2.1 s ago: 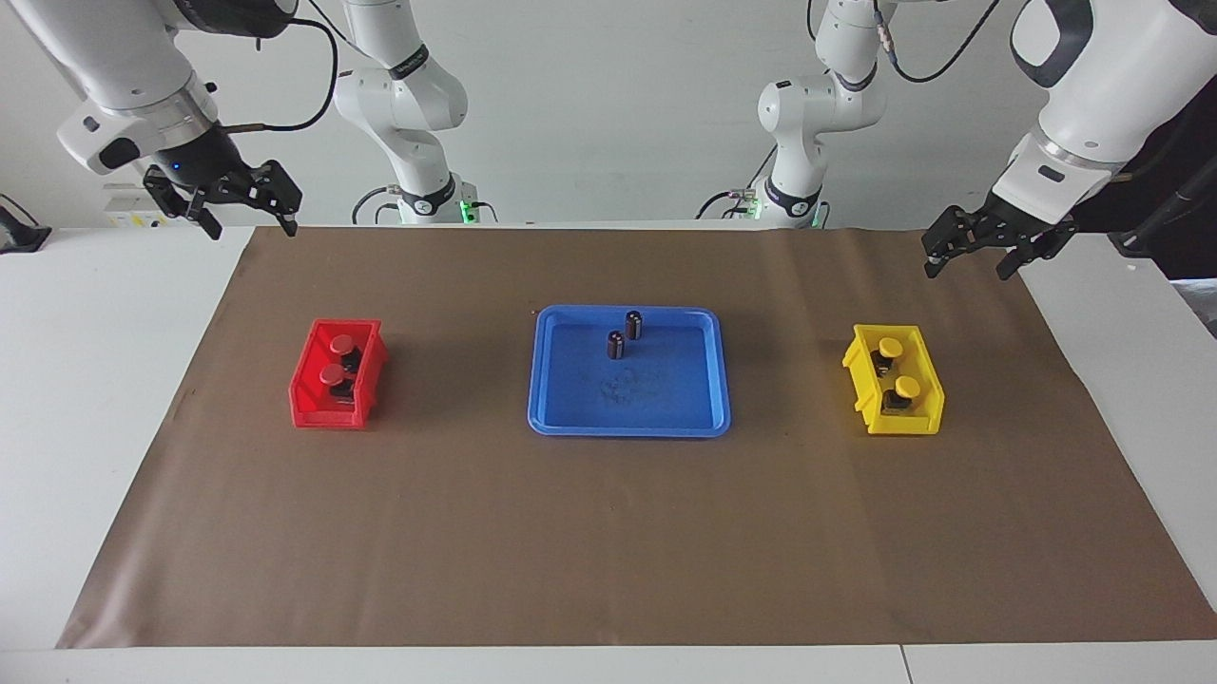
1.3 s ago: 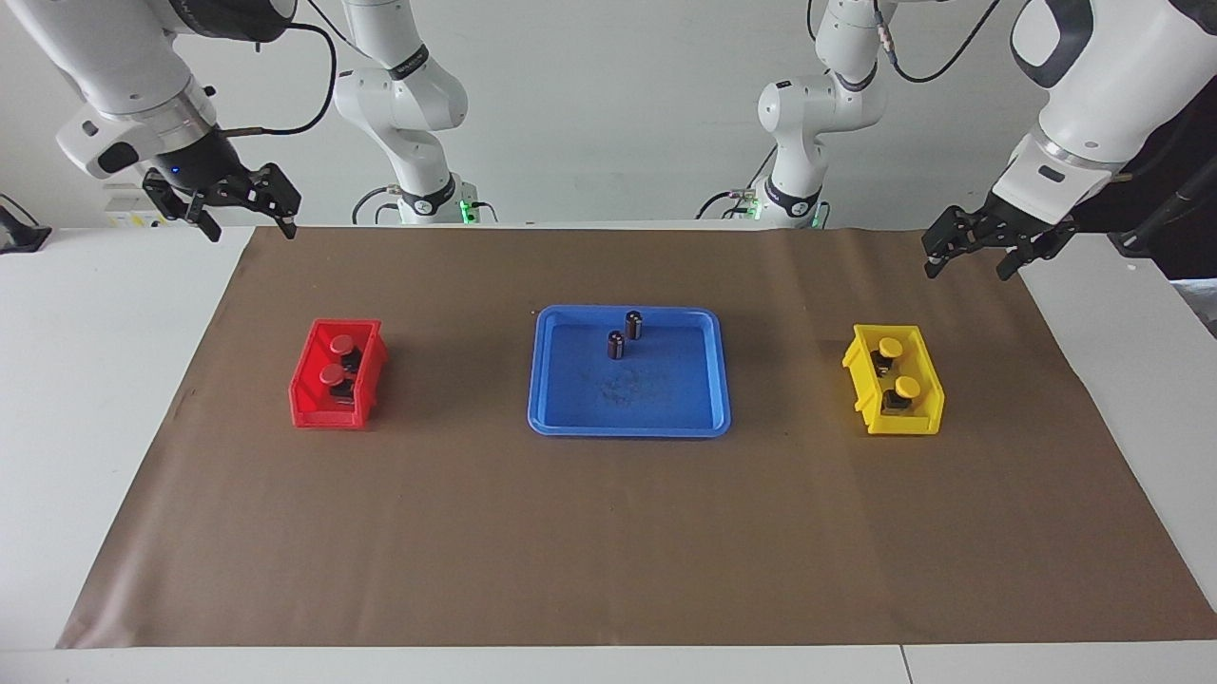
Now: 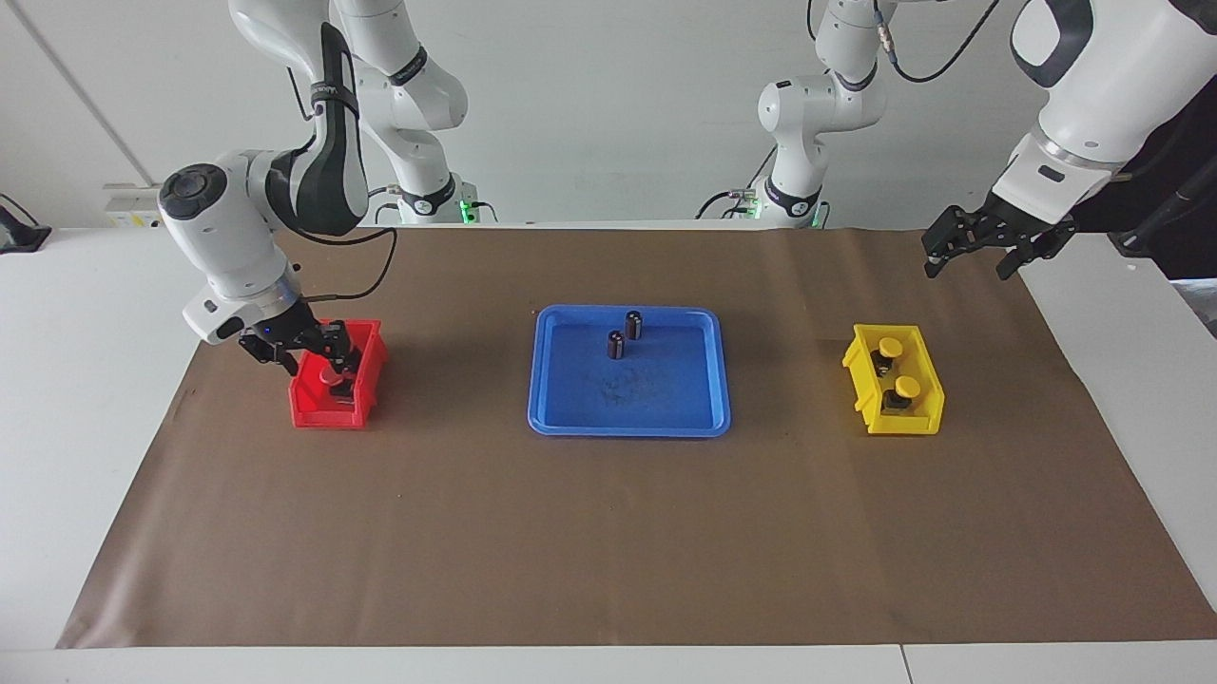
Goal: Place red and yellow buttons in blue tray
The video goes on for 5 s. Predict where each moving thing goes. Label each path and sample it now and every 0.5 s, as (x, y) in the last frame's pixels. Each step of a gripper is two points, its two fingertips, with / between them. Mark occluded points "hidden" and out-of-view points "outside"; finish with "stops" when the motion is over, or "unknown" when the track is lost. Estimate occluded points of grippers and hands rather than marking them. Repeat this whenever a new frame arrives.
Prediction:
red push button: (335, 382) (335, 382) (334, 379) (341, 372) (404, 354) (587, 366) (604, 374) (620, 383) stops
yellow push button: (901, 393) (901, 393) (901, 393) (901, 393) (901, 393) (901, 393) (901, 393) (901, 393) (915, 391) (791, 384) (688, 380)
robot's left gripper: (936, 272)/(1003, 273) (935, 272)/(1002, 273) (934, 272)/(1001, 273) (932, 270)/(998, 271) (935, 280)/(999, 279) (914, 353)/(955, 350) (903, 379)/(941, 377) (893, 392)/(923, 390) (933, 379)/(958, 377) (755, 381)/(779, 376) (674, 377)/(696, 373)
robot's right gripper: (296, 372)/(338, 369) (310, 382)/(346, 380) (318, 382)/(350, 380) (314, 370)/(338, 367) (393, 349)/(421, 347) (581, 362)/(605, 364) (610, 379)/(633, 382) (557, 373)/(613, 383) (350, 315)/(413, 317) (296, 328)/(348, 324) (316, 347)/(355, 343)

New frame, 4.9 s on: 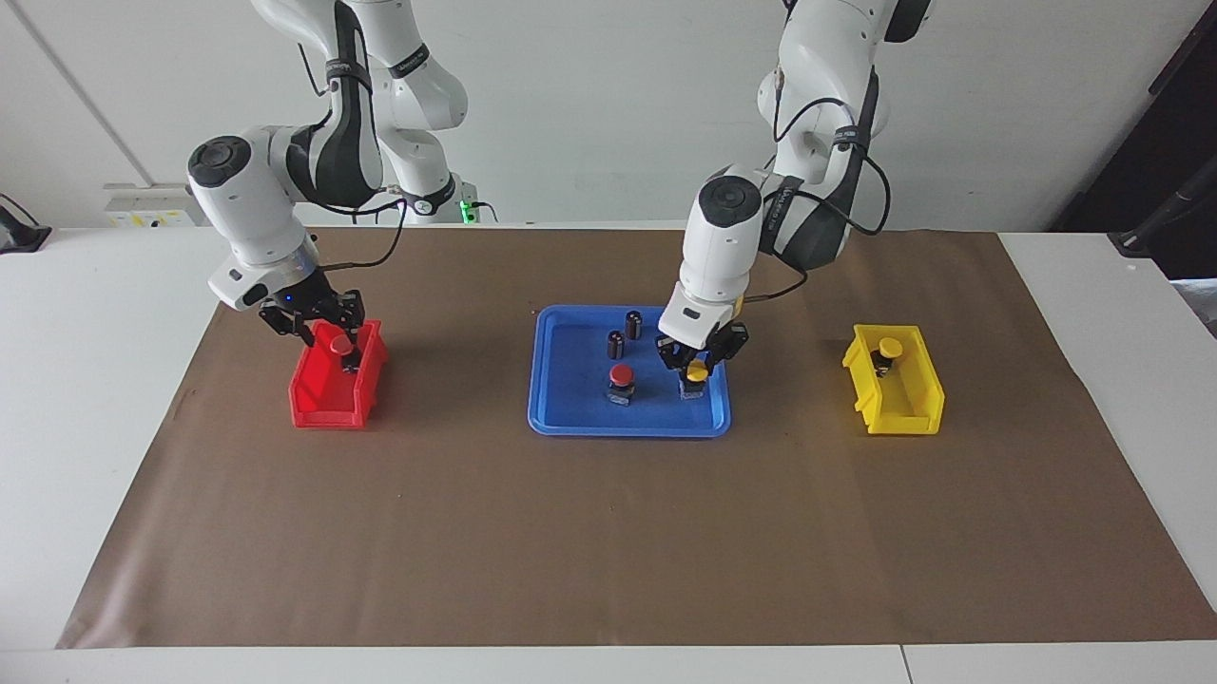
red push button: (346, 352) (346, 352) (346, 352) (343, 349) (391, 354) (508, 374) (561, 388) stops
yellow push button: (694, 380) (664, 378) stops
yellow push button: (886, 355) (886, 355) (886, 355) (886, 355) (886, 355) (886, 355) (886, 355) (886, 355) (907, 371) (823, 385) (725, 369)
robot's left gripper: (683, 378)/(706, 374) (651, 378)/(675, 374) (669, 371)/(721, 359) (805, 370)/(864, 365) (906, 380)/(955, 377) (896, 367)/(933, 364) (883, 356)/(918, 353) (877, 353)/(910, 350) (901, 369)/(923, 367) (824, 378)/(848, 374) (701, 361)/(722, 356)
robot's right gripper: (313, 345)/(353, 341) (325, 353)/(361, 348) (321, 352)/(356, 347) (333, 350)/(356, 347) (309, 330)/(335, 326) (518, 358)/(543, 358) (549, 385)/(572, 386) (550, 383)/(574, 384) (488, 378)/(545, 385) (269, 259)/(337, 265) (207, 247)/(277, 252)

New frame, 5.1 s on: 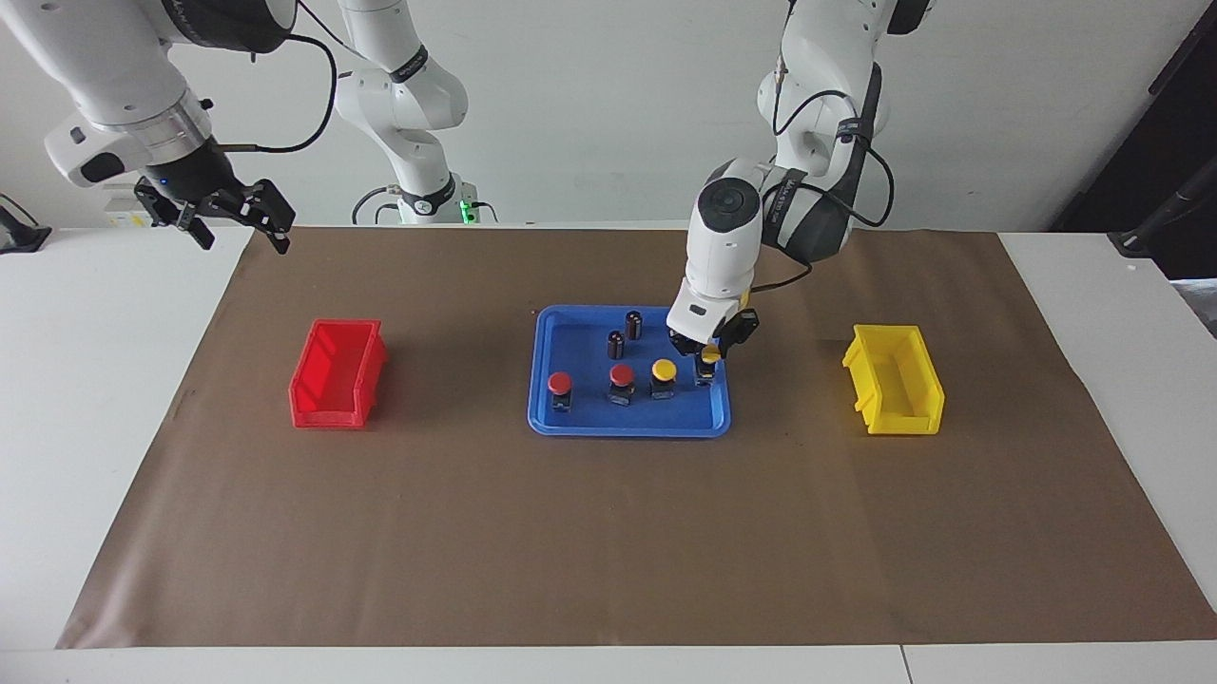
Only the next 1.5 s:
robot's left gripper: (699, 361)/(720, 356) (695, 371)/(720, 366) (756, 379)/(811, 369) (891, 334)/(953, 332)

